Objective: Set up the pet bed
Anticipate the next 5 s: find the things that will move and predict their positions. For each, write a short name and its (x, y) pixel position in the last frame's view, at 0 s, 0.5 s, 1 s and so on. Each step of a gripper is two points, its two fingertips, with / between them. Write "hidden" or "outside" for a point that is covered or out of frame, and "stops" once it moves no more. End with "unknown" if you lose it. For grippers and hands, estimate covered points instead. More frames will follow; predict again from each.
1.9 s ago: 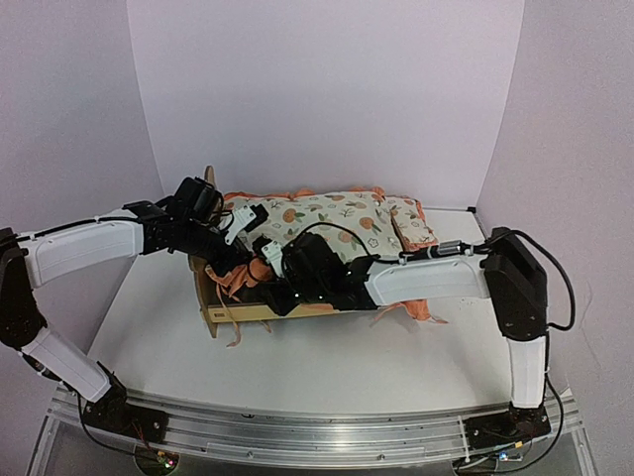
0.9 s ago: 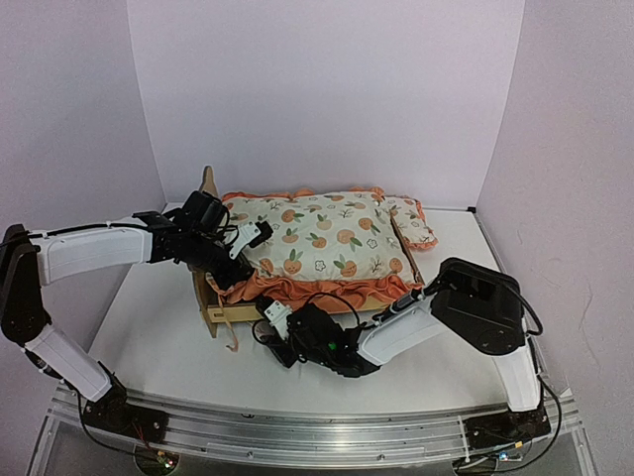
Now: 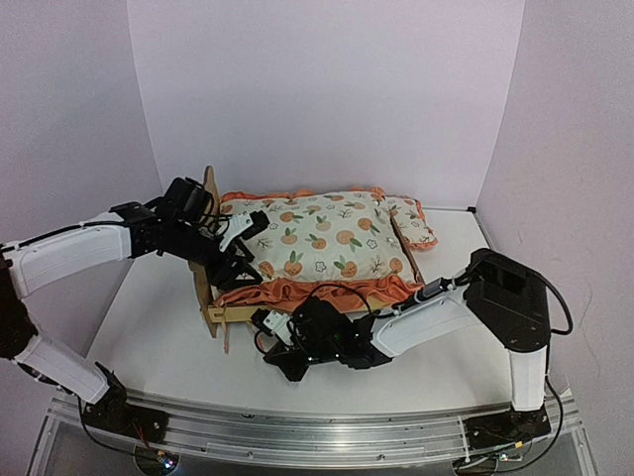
robot's left gripper: (253, 261)/(261, 282) (232, 320)/(230, 347) (244, 336)/(240, 364) (250, 344)/(249, 354) (245, 340)/(245, 340) (245, 340)/(245, 340) (245, 338)/(245, 338) (232, 350)/(232, 350) (225, 358)/(220, 378) (228, 364)/(220, 390) (235, 347)/(230, 370)
robot's right gripper: (266, 360)/(266, 359) (252, 362)/(252, 362) (246, 357)/(246, 357) (244, 359)/(244, 359) (253, 371)/(262, 365) (226, 367)/(237, 358) (230, 351)/(231, 351) (254, 353)/(254, 353) (249, 362)/(250, 362) (246, 359)/(246, 359) (246, 356)/(246, 356)

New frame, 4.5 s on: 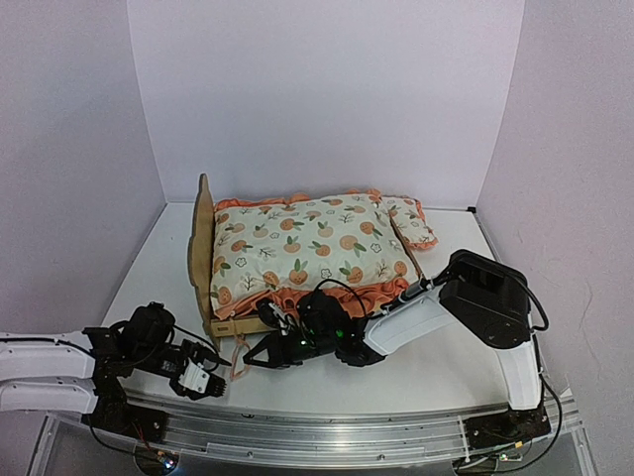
robot's left gripper: (228, 364)/(220, 390) (235, 347)/(230, 370) (233, 367)/(230, 378) (233, 362)/(233, 362) (232, 344)/(232, 344) (231, 342)/(231, 342) (231, 342)/(231, 342) (230, 342)/(230, 342) (231, 340)/(231, 340) (229, 305)/(235, 316) (226, 305)/(237, 309)
robot's right gripper: (246, 359)/(246, 359) (246, 356)/(246, 356) (245, 355)/(245, 355) (245, 354)/(246, 354) (261, 363)/(271, 359) (248, 341)/(254, 334) (243, 345)/(247, 339) (242, 344)/(246, 339) (239, 343)/(242, 338) (243, 338)/(244, 337) (242, 326)/(243, 326)

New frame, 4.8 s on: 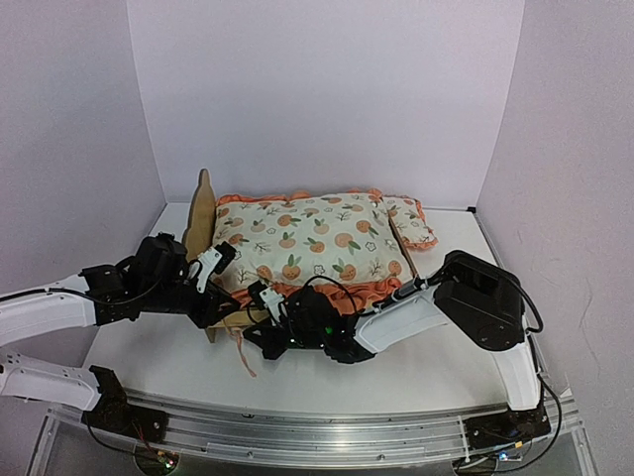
wooden pet bed frame: (298, 258) (293, 253) (288, 247) (284, 243) (282, 241) (279, 239) (276, 237) stops
large fruit-print mattress with orange ruffle and ties: (311, 252) (306, 249) (300, 246) (296, 244) (294, 243) (291, 241) (288, 239) stops
robot's left gripper: (228, 298)/(238, 306) (213, 306)/(226, 309) (193, 317)/(206, 317) (198, 305)/(211, 304) (201, 300)/(212, 298) (204, 300)/(204, 300) (196, 301)/(196, 301) (195, 301)/(195, 301) (194, 303)/(201, 303) (193, 276)/(207, 281) (180, 302)/(184, 311)
robot's right gripper: (245, 334)/(246, 334) (228, 317)/(229, 317) (231, 309)/(231, 309) (227, 311)/(227, 311) (223, 308)/(223, 308) (224, 309)/(225, 309) (215, 304)/(215, 304) (210, 308)/(211, 308) stops

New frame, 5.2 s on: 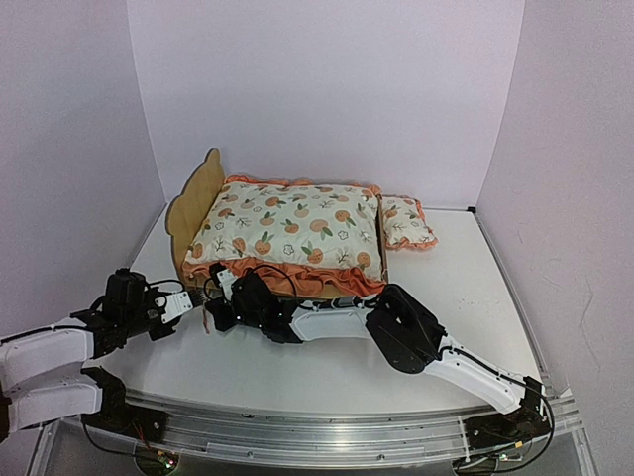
robot's left gripper: (177, 302)/(181, 310) (189, 283)/(193, 293) (196, 284)/(197, 286) (194, 284)/(194, 284) (198, 290)/(198, 290) (194, 293)/(195, 296) (187, 294)/(190, 307) (174, 292)/(176, 301) (181, 285)/(184, 295) (182, 278)/(186, 286) (186, 279)/(190, 286)
robot's right gripper: (210, 305)/(210, 305) (210, 303)/(211, 303) (213, 301)/(213, 301) (203, 289)/(203, 289) (204, 299)/(204, 298) stops

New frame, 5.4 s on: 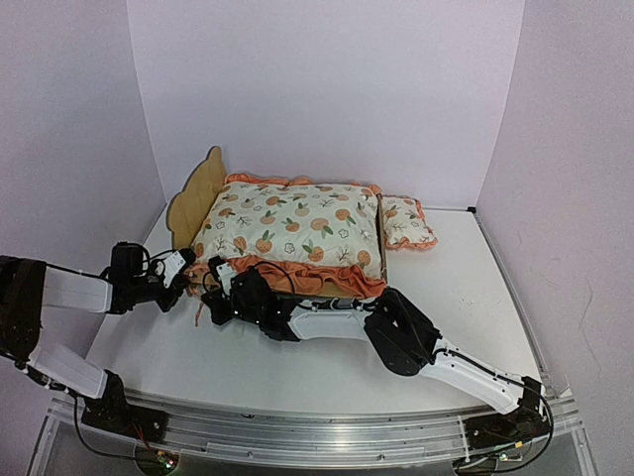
wooden pet bed frame: (277, 232) (277, 231) (277, 231) (277, 231) (277, 231) (282, 232) (310, 242) (332, 250) (338, 252) stops
large fruit-print mattress with orange ruffle and ties: (288, 236) (288, 235) (288, 235) (288, 235) (288, 235) (292, 236) (323, 249) (344, 259) (350, 262) stops
small fruit-print pillow: (407, 223) (407, 223) (407, 223) (407, 223) (407, 223) (410, 224) (444, 230) (463, 234) stops
robot's left gripper: (188, 282)/(188, 282) (191, 288)/(191, 288) (189, 284)/(189, 284) (159, 246)/(176, 255) (168, 228)/(181, 230) (184, 231)/(187, 232) (210, 238)/(213, 240) (226, 258)/(239, 265) (210, 301)/(222, 301) (228, 307)/(239, 308) (236, 304)/(245, 305)
robot's right gripper: (206, 297)/(207, 297) (204, 289)/(205, 289) (209, 297)/(210, 297) (211, 299)/(211, 299) (211, 299)/(211, 299) (225, 296)/(226, 296) (240, 294)/(241, 294) (254, 297)/(254, 297) stops

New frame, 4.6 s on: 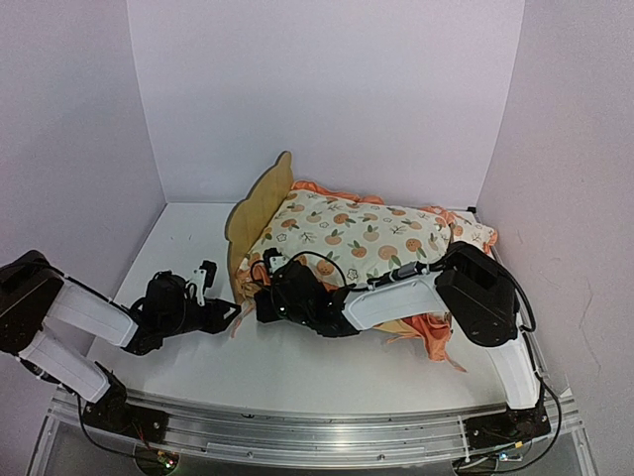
robot's left gripper: (228, 306)/(239, 308) (236, 304)/(245, 305) (239, 294)/(245, 294) (245, 292)/(249, 293) (247, 290)/(247, 290) (246, 301)/(246, 301) (244, 304)/(248, 306) (235, 299)/(246, 307) (206, 281)/(212, 290) (220, 280)/(223, 292) (230, 290)/(231, 300)
robot's right gripper: (259, 297)/(259, 297) (258, 296)/(259, 295) (258, 295)/(258, 295) (259, 296)/(259, 296) (261, 300)/(262, 300) (257, 304)/(257, 304) (246, 300)/(246, 299) (246, 308)/(246, 307) (244, 305)/(244, 305) (240, 302)/(240, 302) (238, 298)/(238, 298)

